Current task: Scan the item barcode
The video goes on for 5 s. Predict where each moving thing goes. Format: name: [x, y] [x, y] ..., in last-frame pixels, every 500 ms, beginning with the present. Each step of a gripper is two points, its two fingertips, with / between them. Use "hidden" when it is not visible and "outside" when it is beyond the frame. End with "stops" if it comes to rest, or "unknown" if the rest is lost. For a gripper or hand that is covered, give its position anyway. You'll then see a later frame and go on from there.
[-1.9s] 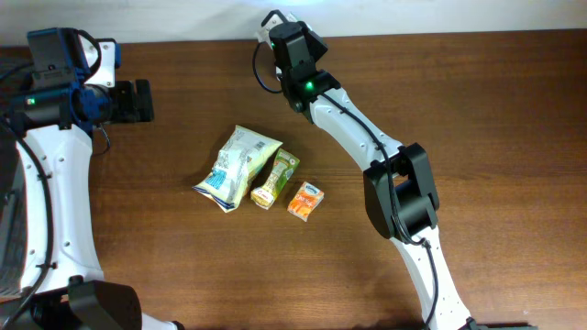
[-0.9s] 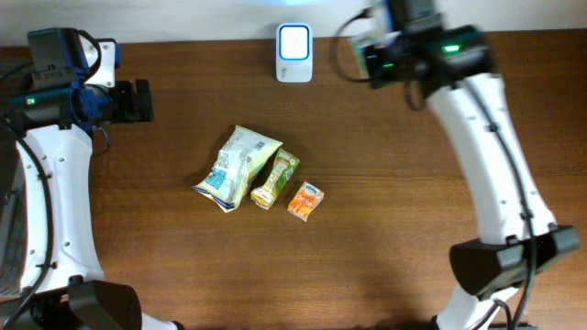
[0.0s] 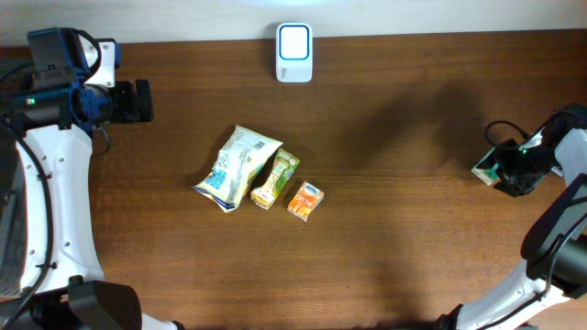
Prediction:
orange tissue pack: [305, 201] [305, 201] [305, 201] [312, 192] [319, 183] [324, 176] [320, 177] [321, 175] [325, 140] [318, 91] [311, 41]
robot's right gripper: [477, 166]/[492, 184] [390, 148]/[412, 158] [272, 209]/[292, 210] [299, 199]/[318, 202] [335, 162]/[352, 161] [331, 174]/[341, 174] [323, 178]/[331, 178] [327, 182]/[327, 182] [333, 143]/[333, 143] [336, 80]/[336, 80] [343, 77]/[343, 77]

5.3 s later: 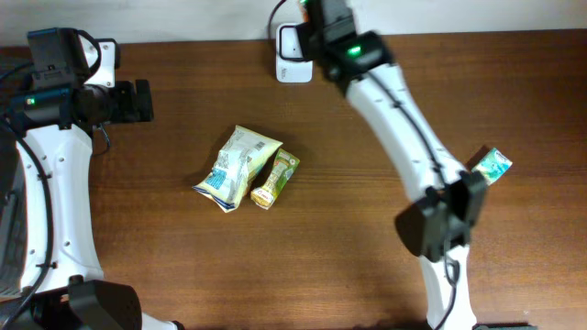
orange tissue pack: [306, 11] hidden hidden [462, 171] stops
green snack pouch: [275, 179] [275, 179] [275, 179] [275, 179] [275, 179] [275, 179] [283, 185] [295, 180] [297, 179] [306, 172] [305, 173]
robot's right gripper: [325, 22]/[325, 22] [308, 40]/[308, 40] [372, 34]/[373, 34] [476, 146]/[480, 148] [407, 131]/[427, 137] [293, 146]/[315, 145] [252, 197]/[273, 191] [327, 173]/[348, 165] [291, 202]/[312, 177] [306, 192]/[306, 192] [324, 178]/[346, 174]

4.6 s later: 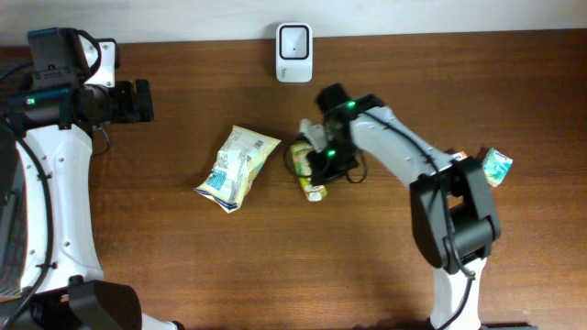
green snack pouch: [308, 171] [305, 174] [301, 177] [300, 182] [305, 186] [318, 180] [321, 175] [310, 150] [327, 114] [317, 79] [310, 36]
robot's right gripper: [312, 185]/[312, 185] [324, 173]/[347, 165] [279, 184]/[301, 161] [297, 175]/[304, 170] [303, 186]/[324, 180] [307, 195]/[343, 185] [331, 193]/[335, 192] [308, 154]/[309, 154] [325, 134]/[327, 135] [319, 70]/[323, 68] [317, 47]/[318, 46]

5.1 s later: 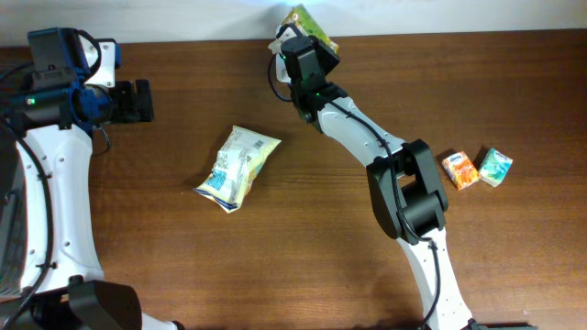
orange tissue pack: [460, 171] [460, 171] [460, 171] [461, 171] [469, 176] [477, 181] [482, 184] stops
green snack pouch: [309, 30] [314, 34] [341, 43] [450, 134] [456, 143] [462, 151] [466, 157] stops
large pale yellow snack bag: [237, 169] [237, 169] [237, 169] [237, 169] [237, 169] [237, 169] [236, 169] [264, 179] [282, 192] [271, 198] [281, 186]
robot's right gripper: [319, 43]/[320, 42] [322, 41]/[322, 40] [337, 43]/[338, 42] [445, 149]/[446, 150] [445, 162]/[467, 181] [336, 139]/[374, 146] [235, 189]/[264, 184] [284, 207]/[295, 205] [323, 155]/[351, 160] [287, 193]/[291, 194] [300, 168]/[300, 168]

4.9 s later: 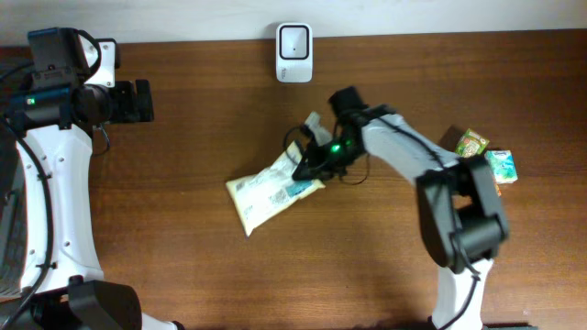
large pale yellow snack bag: [274, 190] [324, 160] [307, 185] [303, 190] [288, 192] [279, 191] [255, 190] [286, 166] [278, 161] [297, 155] [337, 77]
robot's right gripper: [295, 179]/[295, 179] [330, 152]/[330, 152] [341, 161]/[376, 163] [311, 180]/[345, 179] [317, 178]/[326, 179] [310, 177]/[335, 201] [290, 191]/[290, 191] [319, 168]/[346, 184] [286, 170]/[298, 176] [302, 168]/[303, 168] [354, 112]/[354, 112]

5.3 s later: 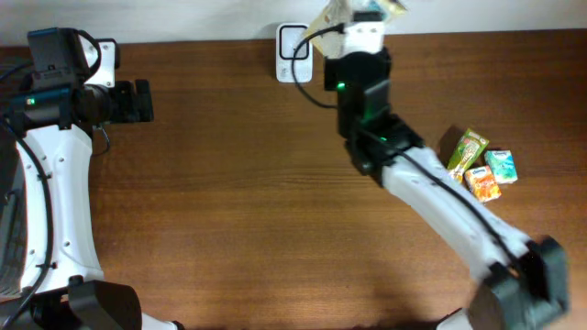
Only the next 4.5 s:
large pale yellow snack bag: [353, 18] [307, 17] [281, 18] [317, 32] [386, 92] [429, 143] stops
robot's right gripper: [355, 33]/[355, 33] [306, 15]/[306, 15] [285, 16]/[285, 16] [296, 12]/[296, 12] [425, 108]/[425, 108] [422, 140]/[452, 155] [426, 135]/[476, 138] [428, 149]/[479, 151] [447, 128]/[510, 119] [413, 192]/[466, 182]

